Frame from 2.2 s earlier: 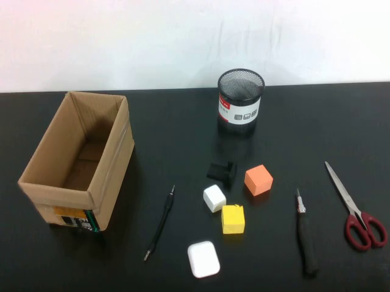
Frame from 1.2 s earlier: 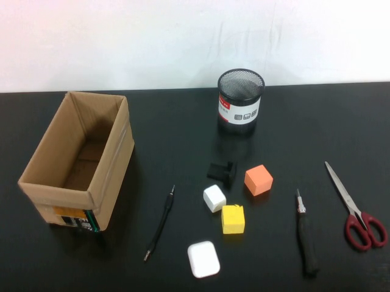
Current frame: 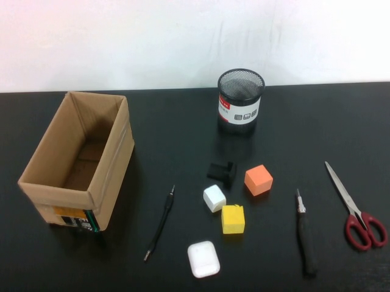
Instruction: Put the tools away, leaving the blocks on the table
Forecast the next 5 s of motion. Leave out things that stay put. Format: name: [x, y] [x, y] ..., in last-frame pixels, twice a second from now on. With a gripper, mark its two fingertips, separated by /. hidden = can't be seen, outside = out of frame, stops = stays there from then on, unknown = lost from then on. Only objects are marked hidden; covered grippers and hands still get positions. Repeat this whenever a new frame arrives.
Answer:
red-handled scissors: [358, 217] [358, 217] [358, 217] [358, 217] [358, 217] [358, 217] [361, 218] [359, 206] [310, 140] [175, 81] [87, 60]
robot's right gripper: outside outside outside outside [367, 189]/[383, 185] [357, 194]/[373, 190] [362, 197]/[363, 197] [374, 175]/[374, 175] [315, 77]/[315, 77] outside outside

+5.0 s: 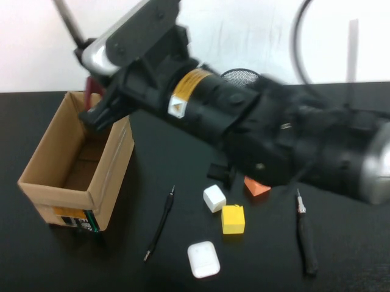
red-handled scissors: [87, 60] [68, 109] [74, 132] [81, 154] [85, 165] [87, 168] [89, 170] stops
robot's right gripper: outside [50, 22]/[51, 22] [51, 47]/[51, 47] [49, 46]/[60, 44] [51, 43]/[64, 41] [153, 31]/[164, 25] [338, 67]/[350, 66] [342, 150]/[355, 149] [305, 191]/[328, 189] [300, 224]/[323, 223] [311, 238]/[311, 238]

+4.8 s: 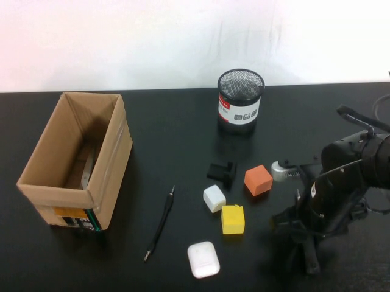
thick black-handled screwdriver: [307, 237] [305, 234] [289, 141] [270, 105] [251, 69] [239, 54] [237, 71] [234, 88] stops
robot's right gripper: [304, 237]/[319, 235] [307, 215]/[307, 215] [300, 94]/[300, 94] outside outside [255, 11]/[255, 11] [261, 14]/[275, 13] [261, 4]/[276, 3] [256, 31]/[257, 31] [340, 26]/[340, 26] outside

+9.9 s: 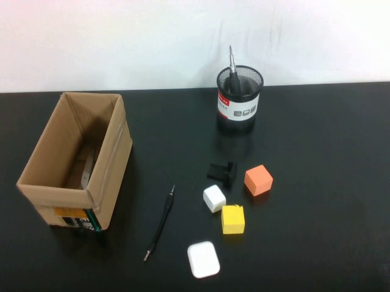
thin black double-ended tool: [161, 224] [161, 224] [161, 224] [161, 224] [161, 224] [161, 224] [161, 224] [161, 224] [161, 224] [157, 221] [178, 169]
robot's left gripper: outside outside [82, 104]/[82, 104] [170, 161]/[172, 161] [172, 186]/[188, 190] [172, 193]/[187, 198] [169, 191]/[183, 196] [169, 190]/[183, 195] [166, 197]/[181, 202] [167, 203]/[171, 204] [177, 170]/[180, 171]

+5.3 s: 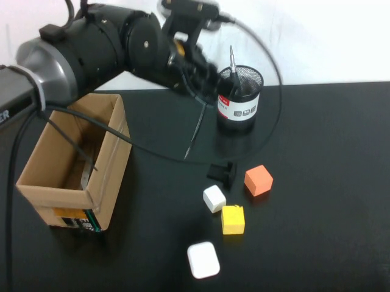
thin black double-ended tool: [200, 118] [226, 63] [236, 44] [241, 68] [232, 87] stops
robot's left gripper: [209, 87]/[212, 88] outside [241, 5]/[244, 6] [239, 29]/[247, 31] [236, 0]/[249, 4] outside [133, 91]/[133, 91] [33, 204]/[33, 204] [20, 229]/[20, 229] [36, 227]/[36, 227] [2, 234]/[2, 234]

